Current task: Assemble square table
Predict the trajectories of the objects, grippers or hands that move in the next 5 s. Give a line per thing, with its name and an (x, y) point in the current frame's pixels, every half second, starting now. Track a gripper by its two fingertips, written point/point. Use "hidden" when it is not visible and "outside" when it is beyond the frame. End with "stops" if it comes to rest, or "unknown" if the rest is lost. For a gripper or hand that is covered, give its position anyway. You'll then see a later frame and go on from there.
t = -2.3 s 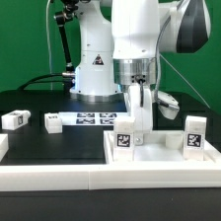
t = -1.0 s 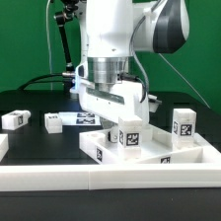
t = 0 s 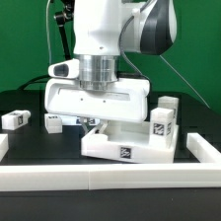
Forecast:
white square tabletop: (132, 141) (135, 137) (137, 139) (125, 136) (120, 134) (104, 133) (121, 137) (137, 141) (147, 145) (155, 149) (155, 149)
white table leg with tags: (161, 130) (166, 124) (177, 121) (165, 116) (160, 113) (137, 109) (151, 111) (163, 113) (168, 117) (173, 119) (173, 119)
white table leg with tags: (167, 114) (154, 109) (146, 108) hidden hidden (86, 108) (97, 110) (108, 113) (113, 117) (117, 120) (117, 120)
gripper: (93, 139)/(96, 139) (91, 139)/(94, 139) (100, 144)/(103, 144) (97, 143)/(100, 143) (110, 144)/(111, 144) (106, 144)/(107, 144) (142, 153)/(142, 152) (144, 153)/(144, 152) (170, 159)/(169, 158) (172, 162)/(166, 155) (152, 139)/(146, 127)

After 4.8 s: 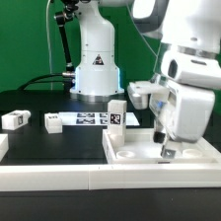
gripper: (166, 155)/(158, 142) (136, 115)/(133, 107) (123, 107)/(124, 100) (103, 98)/(121, 94) (63, 95)/(91, 93) (62, 97)/(95, 98) (49, 105)/(80, 103) (41, 108)/(73, 105) (31, 117)/(61, 113) (35, 119)/(65, 115) (34, 121)/(64, 117)

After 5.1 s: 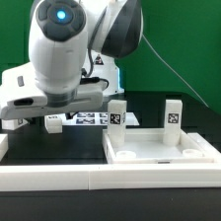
white table leg with tags: (53, 123) (53, 123) (53, 123) hidden hidden hidden hidden (50, 100) (49, 102) (50, 107) (53, 109)
gripper: (35, 122)/(65, 118) (36, 126)/(66, 121) (38, 128)/(68, 125) (39, 127)/(67, 124) (44, 128)/(61, 126) (46, 128)/(59, 126) (49, 104)/(62, 102) (41, 104)/(55, 102) (42, 101)/(57, 100) (44, 102)/(60, 101) (41, 101)/(58, 101)

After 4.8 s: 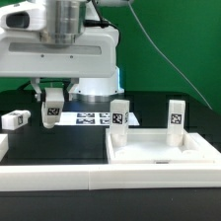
white table leg with tags: (53, 107) (52, 112) (73, 111) (98, 110) (143, 105) (160, 107) (182, 110) (189, 115) (197, 120) (197, 126) (197, 130)
gripper: (45, 100)/(62, 100) (50, 103)/(67, 103) (65, 101)/(83, 101) (89, 99)/(107, 99) (136, 93)/(155, 94) (148, 95)/(166, 95) (174, 97)/(193, 97) (185, 99)/(204, 99) (189, 105)/(207, 105) (190, 110)/(208, 110) (192, 115)/(209, 115)

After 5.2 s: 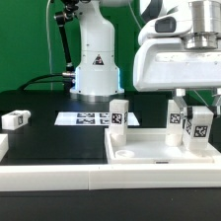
gripper: (192, 117)/(209, 117) (192, 118)/(209, 118) (192, 117)/(209, 117) (182, 118)/(219, 116) (178, 103)/(217, 102) (174, 114)/(212, 113) (171, 116)/(209, 116) (177, 115)/(215, 115) (189, 115)/(212, 115) (192, 114)/(210, 115) (192, 114)/(210, 117)

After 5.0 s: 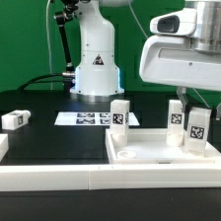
white table leg with tags: (198, 132) (198, 133) (200, 134) (200, 134) (200, 134) (200, 134) (200, 134) (199, 134) (197, 134) (194, 134) (193, 134)
gripper: (192, 114)/(210, 117) (193, 114)/(209, 118) (194, 114)/(209, 119) (184, 116)/outside (182, 119)/outside (180, 121)/outside (180, 122)/(216, 120) (182, 122)/(214, 119) (190, 121)/(206, 120) (186, 120)/(205, 121) (185, 120)/(204, 122)

